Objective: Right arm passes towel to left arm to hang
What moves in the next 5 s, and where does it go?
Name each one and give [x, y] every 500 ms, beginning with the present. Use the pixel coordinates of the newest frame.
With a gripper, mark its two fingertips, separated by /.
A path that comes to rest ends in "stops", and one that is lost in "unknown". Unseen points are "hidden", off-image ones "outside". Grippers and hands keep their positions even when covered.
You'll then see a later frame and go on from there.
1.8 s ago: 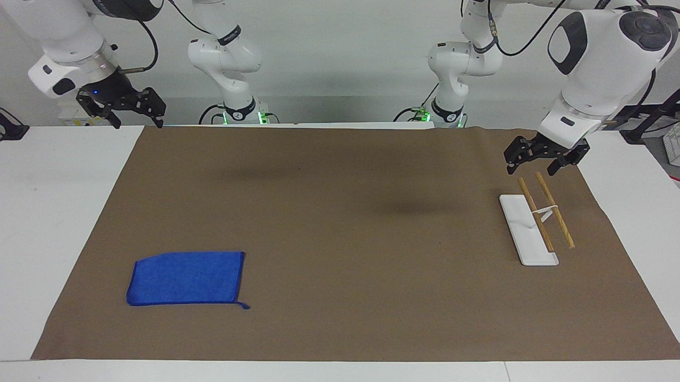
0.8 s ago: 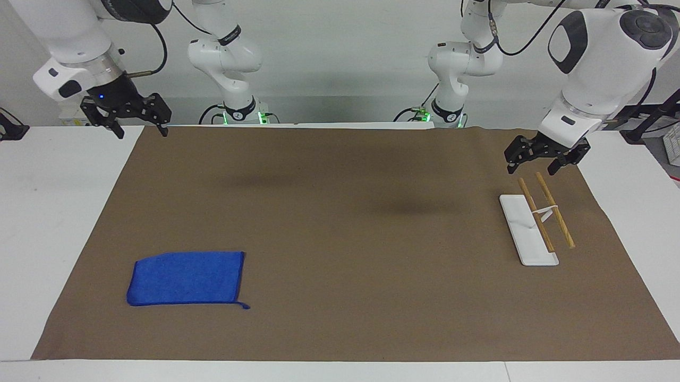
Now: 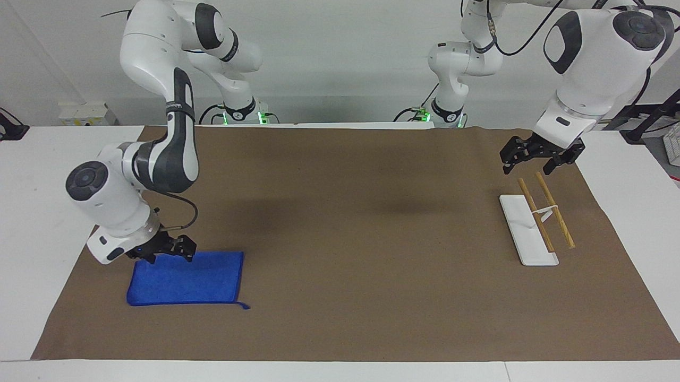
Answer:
blue towel: [186, 278] [186, 278] [186, 278] [186, 277] [192, 273] [222, 253] [281, 215] [337, 191] [375, 184] [404, 184] [402, 185]
robot's left gripper: [508, 171]/[545, 171] [508, 171]/[545, 171] [513, 172]/[550, 171] [516, 172]/[553, 171] [517, 174]/[553, 173] [533, 180]/[569, 177] [534, 181]/[570, 178] [532, 177]/[568, 174] [522, 182]/[553, 173] [507, 183]/[534, 171] [507, 183]/[534, 171]
robot's right gripper: [155, 260]/[189, 258] [164, 273]/[196, 272] [168, 278]/[199, 276] [171, 279]/[199, 277] [184, 276]/[189, 276] [209, 254]/[214, 254] [266, 212]/[271, 214] [326, 187]/[329, 189] [370, 183]/[372, 186] [393, 179]/[395, 182] [391, 180]/[393, 183]

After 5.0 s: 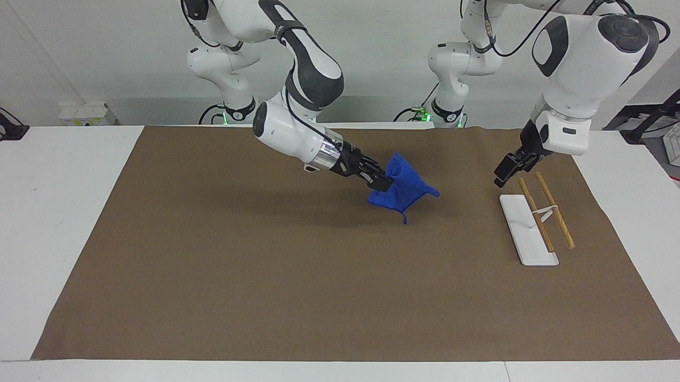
blue towel: [402, 185] [402, 185] [402, 185] [407, 185] [405, 186] [405, 186] [405, 186] [405, 186] [406, 189] [429, 214] [481, 217]
robot's left gripper: [507, 183]/[534, 171] [498, 186]/[521, 171] [464, 203]/[479, 184] [452, 205]/[456, 181] [434, 204]/[437, 185] [429, 200]/[430, 192] [428, 197]/[428, 196] [428, 197]/[428, 196] [429, 197]/[429, 196] [438, 198]/[438, 197] [481, 204]/[481, 203]
robot's right gripper: [391, 180]/[393, 183] [391, 180]/[393, 183] [391, 180]/[393, 183] [397, 180]/[399, 183] [396, 181]/[398, 184] [396, 181]/[398, 184] [396, 181]/[398, 184] [395, 182]/[397, 185] [391, 179]/[399, 188] [331, 202]/[354, 208] [243, 219]/[275, 222]

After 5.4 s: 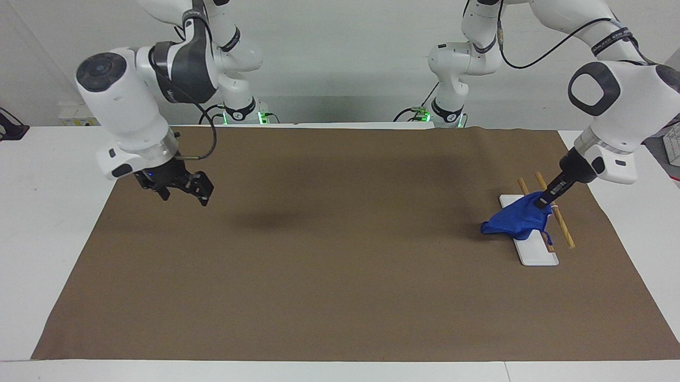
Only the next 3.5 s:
blue towel: [522, 216] [545, 215] [574, 220] [574, 221] [550, 229] stops
robot's left gripper: [540, 206]/[540, 205] [583, 206]/[583, 205] [619, 212]/[620, 212] [626, 209]/[628, 208] [602, 209]/[607, 208] [579, 206]/[608, 202] [536, 195]/[568, 192] [536, 187]/[571, 183]
robot's right gripper: [168, 197]/[204, 202] [114, 129]/[156, 133] [108, 118]/[152, 121] [114, 124]/[157, 126] stops

